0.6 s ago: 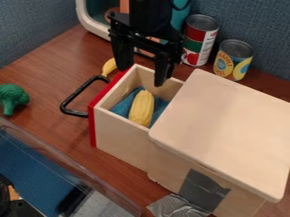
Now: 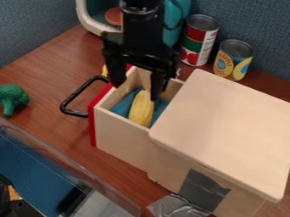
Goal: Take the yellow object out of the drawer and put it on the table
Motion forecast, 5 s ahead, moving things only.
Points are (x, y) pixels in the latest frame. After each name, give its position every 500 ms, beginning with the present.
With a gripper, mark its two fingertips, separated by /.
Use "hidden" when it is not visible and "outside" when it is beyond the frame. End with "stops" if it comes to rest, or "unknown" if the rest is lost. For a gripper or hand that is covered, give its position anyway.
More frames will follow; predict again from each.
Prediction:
yellow toy corn: (141, 109) (141, 109) (141, 109) (140, 108) (136, 106) (136, 102) (147, 88) (113, 58) (57, 30) (53, 43) (55, 58)
wooden drawer with red front: (137, 116) (137, 116) (137, 116) (136, 116) (132, 113) stops
blue cloth: (143, 110) (143, 110) (143, 110) (142, 109) (139, 107) stops
black robot gripper: (118, 86)/(155, 100) (117, 92)/(155, 100) (116, 98)/(155, 100) (119, 103)/(158, 102) (116, 110)/(155, 107) (120, 109)/(151, 109) (133, 91)/(163, 94) (97, 61)/(128, 62) (43, 34)/(72, 31) (41, 47)/(66, 46) (44, 62)/(67, 61)

